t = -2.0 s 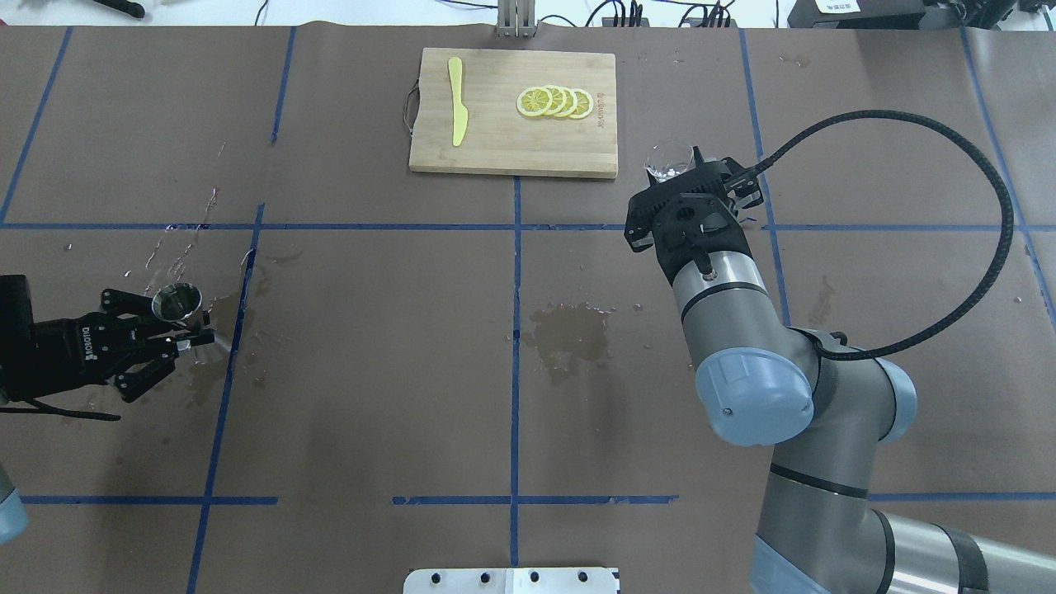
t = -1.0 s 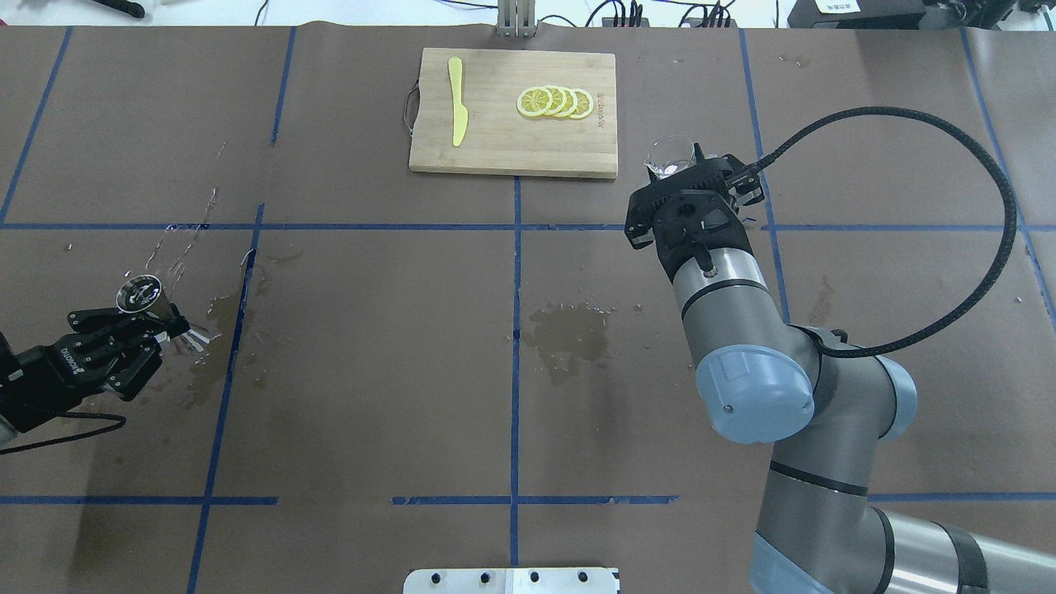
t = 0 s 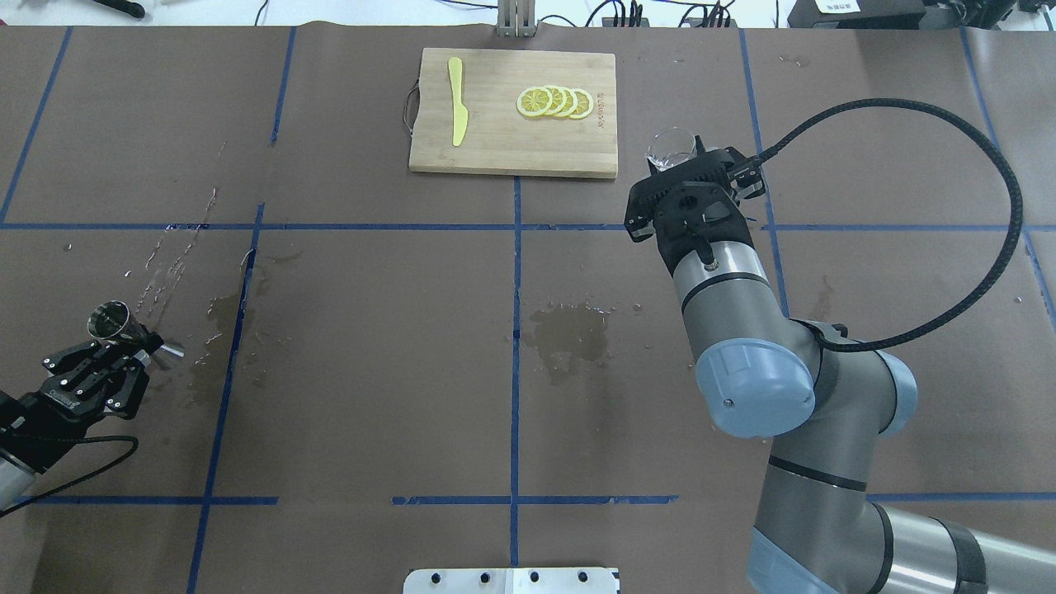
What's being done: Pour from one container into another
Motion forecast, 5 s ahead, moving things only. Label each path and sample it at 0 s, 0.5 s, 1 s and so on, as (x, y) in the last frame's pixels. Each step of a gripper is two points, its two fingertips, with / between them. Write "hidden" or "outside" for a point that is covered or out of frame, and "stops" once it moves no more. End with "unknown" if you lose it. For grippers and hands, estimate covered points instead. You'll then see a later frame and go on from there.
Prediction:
steel jigger: (134, 333) (145, 337) (157, 339) (167, 341) (173, 344) (179, 346) stops
robot's left gripper: (142, 329)/(154, 336) (145, 331)/(158, 337) (168, 334)/(180, 340) (173, 337)/(185, 343) (186, 340)/(198, 347) stops

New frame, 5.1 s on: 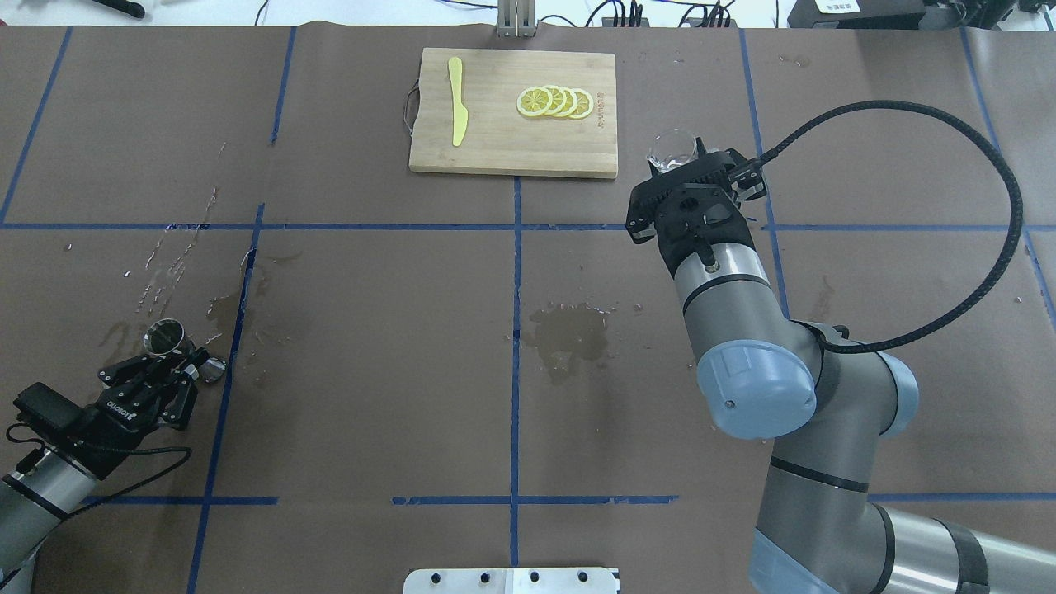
robot's left gripper: (190, 345)/(202, 351) (193, 345)/(204, 352) (194, 345)/(205, 352) (192, 345)/(205, 353) (187, 344)/(208, 355) (164, 341)/(213, 369) (160, 339)/(211, 369) (163, 332)/(214, 363) (160, 325)/(211, 356) (154, 316)/(206, 348) (135, 292)/(186, 328)

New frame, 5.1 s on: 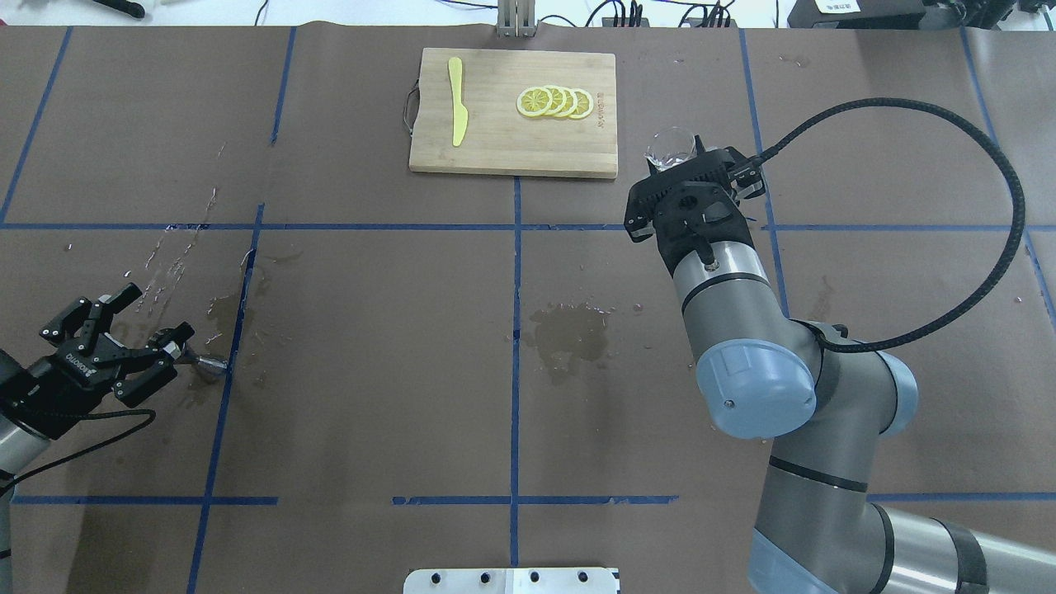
clear glass cup: (672, 155) (672, 155) (672, 156) (673, 159) (675, 160) (675, 160) (673, 159) (671, 158) (668, 157) (688, 172) (738, 203)
robot's left gripper: (134, 286)/(184, 324) (106, 220)/(158, 268) (52, 146)/(101, 203) outside/(26, 132) outside outside outside outside outside stops
robot's right gripper: (652, 158)/(692, 141) (652, 158)/(692, 140) (653, 158)/(692, 141) (655, 161)/(695, 144) (657, 162)/(696, 145) (657, 164)/(696, 146) (655, 163)/(694, 146) (652, 163)/(692, 145) (649, 160)/(689, 143) (658, 168)/(697, 153) (705, 197)/(743, 185)

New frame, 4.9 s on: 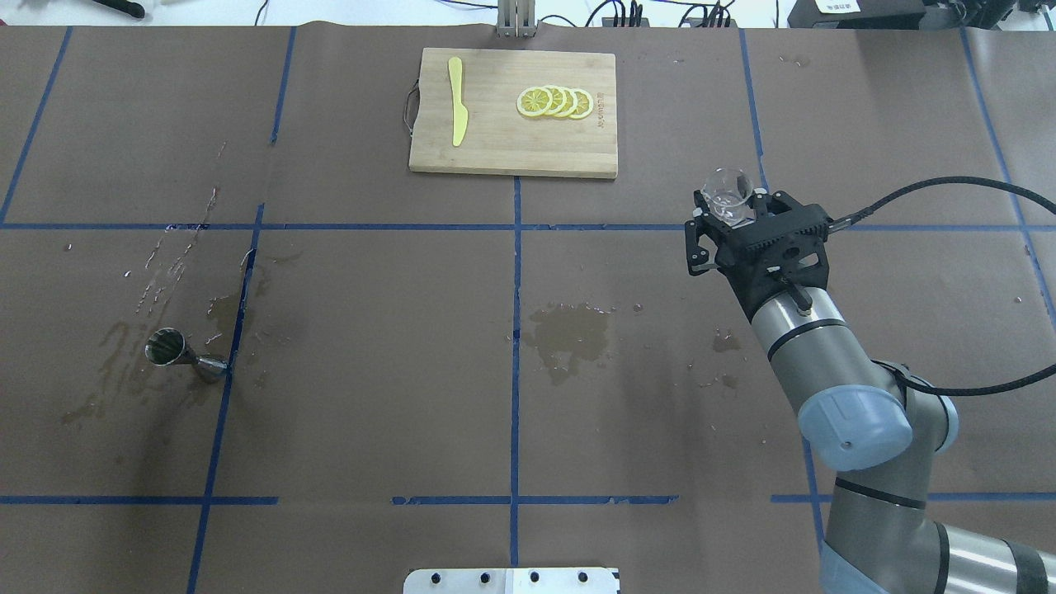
clear glass cup: (728, 195) (786, 243) (821, 299) (827, 340) (828, 356) (827, 360) (820, 362) (820, 358) stops
robot's right gripper: (695, 192)/(734, 179) (750, 237)/(786, 229) (788, 288)/(823, 283) (795, 327)/(829, 322) (797, 343)/(830, 338) (793, 349)/(826, 343) (787, 352)/(819, 346) (784, 349)/(816, 343) (789, 343)/(821, 337) stops

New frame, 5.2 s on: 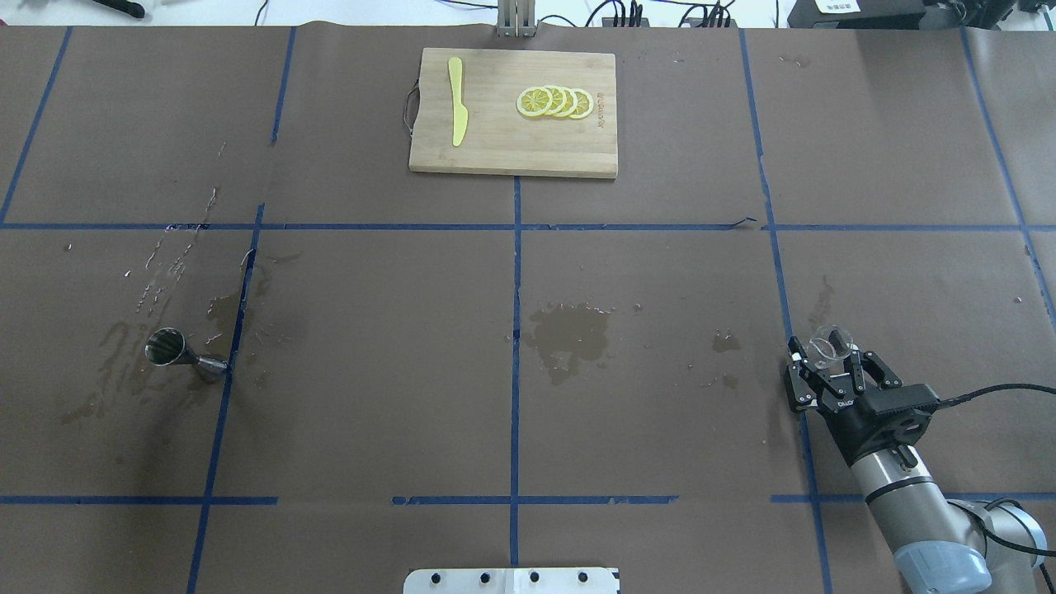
robot's right gripper: (790, 338)/(827, 332) (772, 341)/(828, 332) (774, 334)/(833, 326) (786, 308)/(848, 300) (782, 281)/(844, 273) (812, 216)/(873, 208) (916, 179)/(979, 163) outside outside outside outside

